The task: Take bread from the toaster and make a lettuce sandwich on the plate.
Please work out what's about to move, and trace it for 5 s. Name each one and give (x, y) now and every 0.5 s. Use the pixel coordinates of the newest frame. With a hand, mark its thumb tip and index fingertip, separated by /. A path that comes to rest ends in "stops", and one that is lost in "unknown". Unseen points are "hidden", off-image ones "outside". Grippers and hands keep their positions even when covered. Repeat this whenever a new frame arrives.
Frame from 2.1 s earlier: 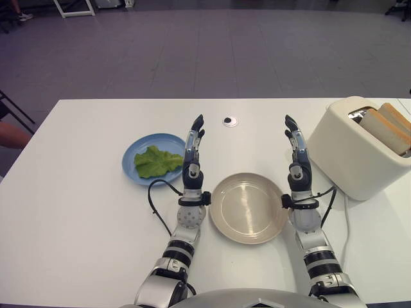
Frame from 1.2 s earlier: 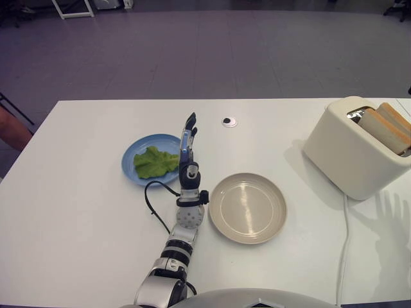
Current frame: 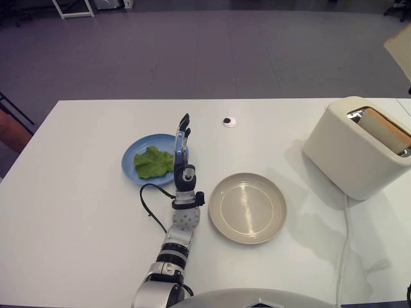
slice of white bread: (410, 56) (341, 119) (273, 181) (259, 178) stops
green lettuce leaf: (157, 162) (157, 162) (157, 162) (157, 162) (158, 162) (160, 161) (179, 162) (247, 175) (250, 174) (252, 174) (254, 174)
beige plate: (248, 208) (254, 203) (260, 197) (262, 178) stops
left robot hand: (189, 171)/(187, 114) (190, 155)/(187, 107) (191, 139)/(187, 101) (186, 136)/(179, 100) (179, 143)/(162, 111) (164, 168)/(155, 147) (179, 167)/(175, 152) (243, 176)/(248, 157) (242, 167)/(246, 140) (242, 159)/(245, 123) (239, 152)/(239, 109)
right robot hand: outside outside (260, 183)/(256, 171) (282, 174)/(272, 146) (304, 174)/(289, 121) (313, 175)/(297, 118) (317, 173)/(302, 117) (345, 163)/(337, 105) (363, 156)/(363, 115) (381, 148)/(389, 125) (394, 134)/(409, 125)

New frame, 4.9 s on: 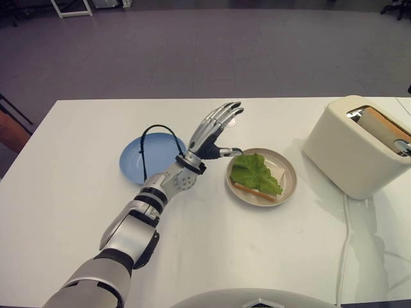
slice of white bread: (259, 178) (259, 178) (259, 178) (259, 178) (259, 179) (259, 181) (261, 187) (260, 183) (256, 165) (252, 144) (252, 144)
slice of white bread: (381, 137) (372, 102) (364, 68) (261, 158) (263, 166) (264, 167) (265, 175) (262, 171) (258, 155) (254, 133) (254, 133)
green lettuce leaf: (254, 174) (254, 174) (254, 174) (255, 175) (256, 176) (257, 176) (258, 182) (256, 178) (252, 161) (248, 141) (248, 141)
beige plate: (262, 178) (262, 178) (262, 178) (262, 178) (263, 178) (261, 179) (263, 184) (261, 179) (258, 164) (254, 143) (254, 143)
left robot hand: (242, 152)/(243, 109) (225, 151)/(222, 109) (207, 150)/(201, 108) (209, 157)/(204, 114) (231, 197)/(246, 147) (256, 220)/(274, 186) (254, 223)/(274, 193) (250, 201)/(264, 174) (250, 200)/(253, 189) (230, 171)/(228, 146) (198, 160)/(200, 111)
right robot hand: (395, 142)/(410, 133) (392, 102)/(407, 94) (390, 62)/(405, 55) (268, 143)/(272, 133) (268, 152)/(272, 144) (269, 155)/(274, 146) (311, 108)/(323, 56) (277, 176)/(273, 158) (262, 211)/(259, 199) (262, 174)/(263, 159) (290, 148)/(297, 105)

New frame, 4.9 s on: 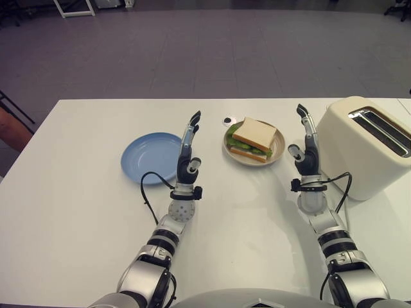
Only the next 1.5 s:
left robot hand: (198, 161)/(200, 112) (198, 158)/(201, 110) (198, 155)/(202, 109) (198, 152)/(204, 108)
right robot hand: (291, 148)/(299, 105) (285, 145)/(291, 102) (280, 141)/(283, 99) (274, 138)/(275, 96)

